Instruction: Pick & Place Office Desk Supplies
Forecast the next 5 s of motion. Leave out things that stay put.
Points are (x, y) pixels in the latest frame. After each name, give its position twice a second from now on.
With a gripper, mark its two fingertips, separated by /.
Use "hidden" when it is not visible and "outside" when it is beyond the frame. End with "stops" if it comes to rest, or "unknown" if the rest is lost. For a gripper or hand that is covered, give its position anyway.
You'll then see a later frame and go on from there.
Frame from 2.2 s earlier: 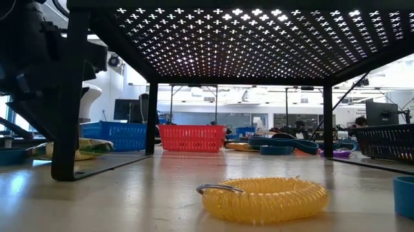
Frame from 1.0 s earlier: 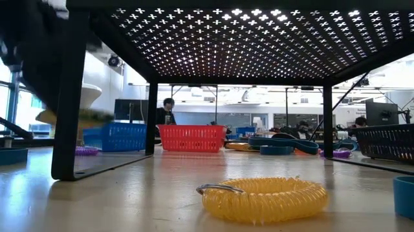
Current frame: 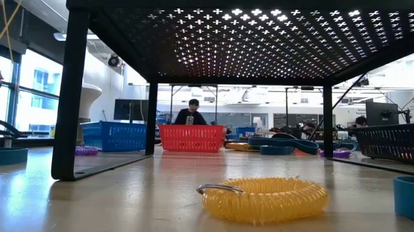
yellow snack packet: hidden (192, 90) (198, 98) (215, 129) (210, 137) (206, 144) stops
left gripper: (166, 68)/(171, 67) (188, 91)/(192, 89) (188, 89)/(193, 87) (169, 79)/(180, 76) (98, 67)/(116, 62) (36, 60)/(59, 53) (16, 76)/(31, 67) (0, 89)/(8, 77) outside outside outside

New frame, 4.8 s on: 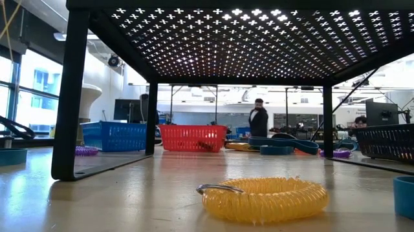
yellow snack packet with dark ends: hidden hidden hidden hidden (38, 67) (98, 44) hidden hidden hidden (206, 113) (208, 127)
left gripper: outside outside outside outside outside (96, 39)/(102, 37) (156, 42)/(161, 40) (182, 63)/(186, 62) (188, 88)/(191, 87) (194, 112)/(197, 110) (195, 126)/(198, 124)

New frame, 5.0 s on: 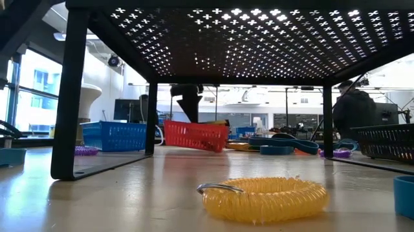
yellow snack packet with dark ends: (208, 127) (208, 127) (203, 140) stops
left gripper: (195, 126)/(198, 124) (195, 127)/(198, 125) (191, 106)/(195, 105) (171, 68)/(177, 67) (129, 35)/(137, 34) outside outside outside outside outside outside
right gripper: outside outside outside outside outside outside outside (330, 109)/(344, 108) (326, 127)/(343, 127) (326, 137)/(343, 138) (327, 148)/(339, 149)

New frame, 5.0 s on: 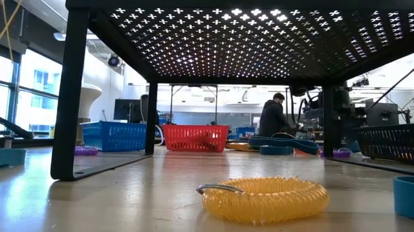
dark teal rubber band: (339, 146) (339, 146) (339, 147) (340, 147) (340, 147) (340, 147) (340, 147) (340, 147) (339, 126) hidden hidden
right gripper: (327, 148)/(339, 149) (330, 149)/(340, 149) (330, 148)/(339, 148) (330, 148)/(337, 148) (331, 147)/(336, 147) (331, 147)/(335, 147) (331, 147)/(335, 147) (332, 146)/(336, 146) (332, 120)/(337, 120) outside outside

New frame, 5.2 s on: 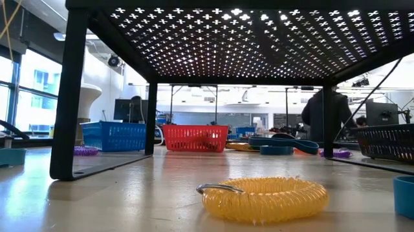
dark teal rubber band: hidden hidden hidden hidden hidden (124, 67) (123, 100) (118, 115) (118, 130) (118, 140) (118, 140)
left gripper: outside outside outside outside outside (128, 41)/(133, 41) (117, 90)/(121, 89) (110, 108)/(114, 107) (102, 91)/(106, 90) (97, 64)/(101, 63) (70, 86)/(77, 84)

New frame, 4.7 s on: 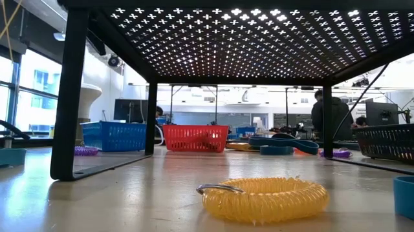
purple coil keychain: (84, 151) (84, 151) (84, 151) (84, 151) (84, 139) (90, 79) (94, 43) hidden hidden hidden hidden
left gripper: (101, 55)/(105, 54) (49, 106)/(58, 104) (56, 126)/(68, 124) (62, 141)/(75, 139) (67, 137)/(78, 136) (75, 76)/(83, 75) (79, 39)/(85, 37) outside outside outside outside

